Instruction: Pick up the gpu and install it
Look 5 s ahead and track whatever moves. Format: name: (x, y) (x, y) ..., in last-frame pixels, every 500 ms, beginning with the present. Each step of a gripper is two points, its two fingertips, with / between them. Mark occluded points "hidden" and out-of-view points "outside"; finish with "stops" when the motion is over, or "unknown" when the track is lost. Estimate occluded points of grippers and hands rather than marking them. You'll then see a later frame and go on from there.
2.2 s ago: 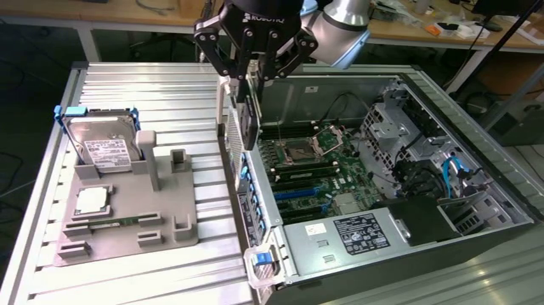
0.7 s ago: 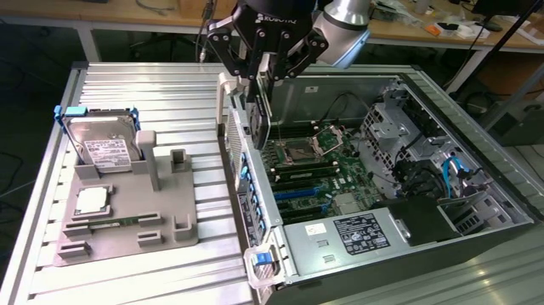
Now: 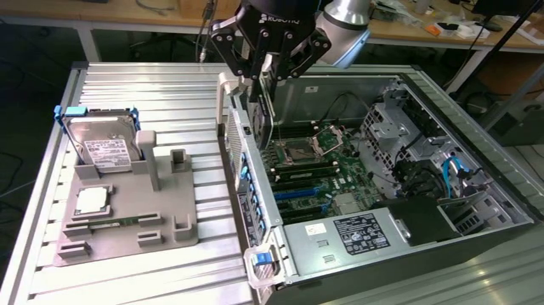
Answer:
graphics card with black fan: (260, 104) (262, 104) (264, 104) (266, 104) (268, 104) (270, 103) (273, 103) (275, 103) (277, 103) (284, 103) (290, 103)
gripper: (267, 98)/(255, 98) (268, 98)/(256, 98) (270, 98)/(257, 98) (272, 98)/(260, 98) (275, 98)/(263, 98) (277, 98)/(265, 98) (279, 98)/(267, 98) (281, 98)/(269, 98) (284, 98)/(272, 98) (290, 97)/(278, 97) (296, 97)/(285, 97)

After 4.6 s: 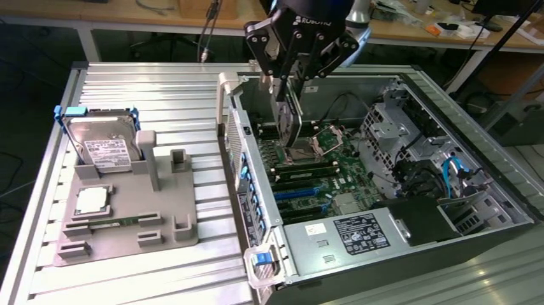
graphics card with black fan: (286, 103) (291, 103) (297, 102) (303, 102) (309, 102) (314, 101) (320, 101) (323, 101) (327, 101) (331, 101) (335, 100)
gripper: (291, 97)/(280, 97) (298, 97)/(286, 97) (303, 97)/(291, 97) (310, 97)/(299, 96) (316, 96)/(305, 96) (322, 96)/(311, 96) (327, 96)/(316, 96) (330, 96)/(320, 96) (334, 96)/(324, 95) (338, 95)/(327, 95) (342, 95)/(331, 95)

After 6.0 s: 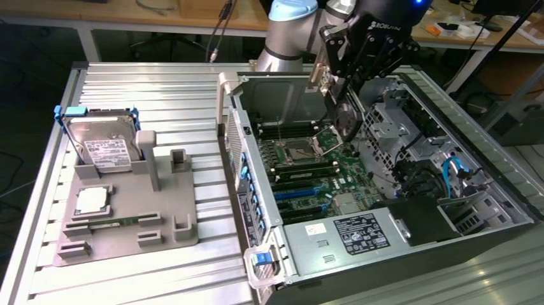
gripper: (349, 95)/(339, 95) (352, 95)/(341, 95) (353, 95)/(343, 95) (355, 95)/(345, 95) (357, 95)/(347, 95) stops

